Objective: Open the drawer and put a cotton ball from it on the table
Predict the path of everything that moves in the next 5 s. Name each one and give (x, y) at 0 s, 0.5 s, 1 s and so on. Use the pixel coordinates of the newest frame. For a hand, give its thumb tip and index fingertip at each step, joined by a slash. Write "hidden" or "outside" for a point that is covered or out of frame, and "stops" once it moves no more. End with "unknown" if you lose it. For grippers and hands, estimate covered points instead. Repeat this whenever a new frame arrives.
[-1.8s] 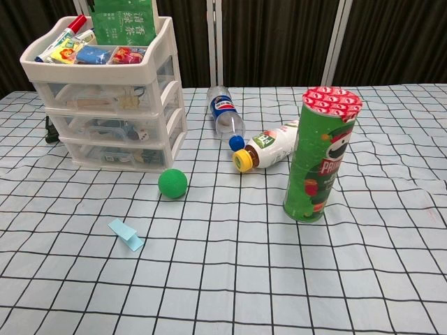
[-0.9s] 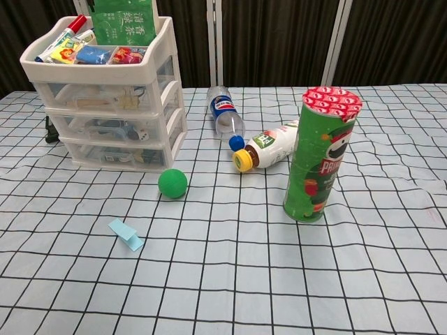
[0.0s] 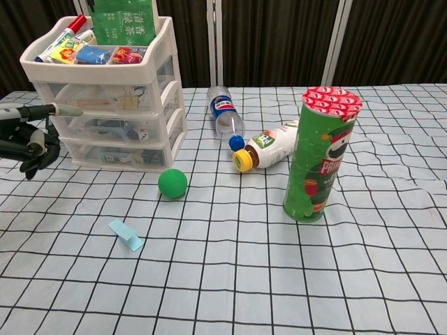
small smooth white ball: (92, 91) (92, 91) (93, 90) (94, 90) (94, 91) (93, 94) (93, 96) (92, 97) (92, 97) (94, 97) (96, 100)
robot hand: (38, 132)/(82, 112) (68, 125)/(108, 106) (76, 126)/(113, 109) (82, 128)/(118, 111) (86, 130)/(122, 112) (86, 132)/(126, 116) (78, 137)/(120, 120) (75, 138)/(117, 119) (77, 134)/(117, 115) (86, 131)/(124, 113) (94, 134)/(134, 117)

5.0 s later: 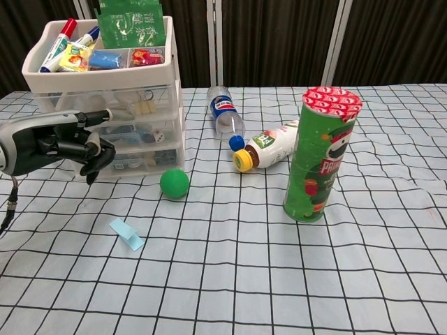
clear plastic drawer: (109, 97) (105, 100) (105, 100) (105, 100) (105, 100) (106, 101) (106, 105) (104, 116) (104, 123) stops
white cotton ball: (129, 94) (126, 98) (126, 98) (126, 98) (126, 98) (126, 98) (127, 102) (127, 111) (129, 117) stops
small smooth white ball: (96, 100) (92, 104) (91, 105) (91, 106) (90, 107) (90, 107) (88, 111) (86, 122) (88, 128) (85, 132) (76, 137)
robot hand: (94, 134)/(134, 117) (86, 144)/(133, 130) (53, 133)/(107, 121) (22, 118)/(81, 108) (6, 96)/(60, 86) (23, 96)/(72, 92) (28, 101)/(77, 107) (26, 104)/(80, 116) (25, 110)/(84, 123) (23, 110)/(87, 121) (18, 108)/(82, 110)

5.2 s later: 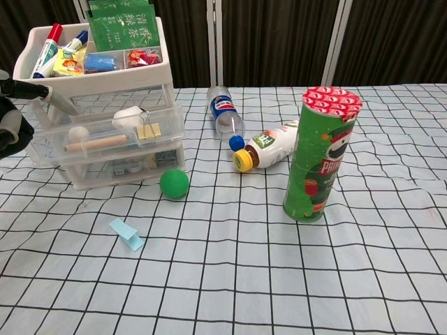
clear plastic drawer: (104, 126) (105, 126) (106, 137) stops
white cotton ball: (129, 119) (130, 119) (133, 127) stops
small smooth white ball: (78, 136) (88, 133) (99, 142) (105, 144) (103, 145) (96, 146) (76, 154) (57, 165) (54, 167) stops
robot hand: (16, 112)/(77, 114) (19, 118)/(77, 133) (18, 126)/(80, 143) (11, 112)/(76, 119) (5, 93)/(69, 68) (38, 111)/(87, 56) (82, 93)/(96, 59) (63, 117)/(81, 87) (52, 136)/(73, 107) (48, 139)/(72, 111) (49, 149)/(90, 116)

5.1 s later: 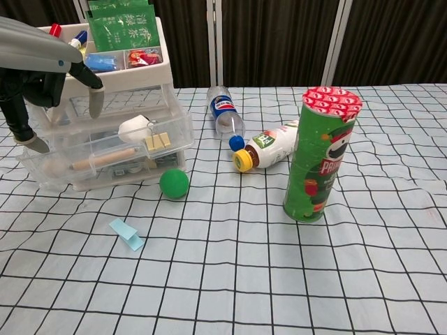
robot hand: (49, 151)/(94, 117) (47, 151)/(96, 114) (61, 155)/(112, 117) (59, 157)/(110, 120) (58, 159)/(111, 123) (60, 155)/(109, 119) (66, 155)/(112, 121) (74, 148)/(117, 112) (70, 143)/(114, 107) (79, 142)/(123, 107) (101, 139)/(141, 105)

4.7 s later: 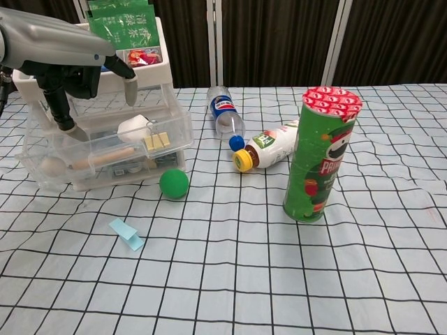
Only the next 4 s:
white cotton ball: (134, 129) (134, 129) (132, 130) (125, 124) (118, 112) (68, 57) hidden (1, 148) (44, 199)
robot hand: (88, 140)/(131, 105) (109, 138)/(148, 105) (116, 142)/(142, 119) (113, 128)/(131, 114) (108, 111)/(119, 103) (55, 54)/(68, 42) outside (0, 149)/(0, 134) (0, 167)/(17, 144)

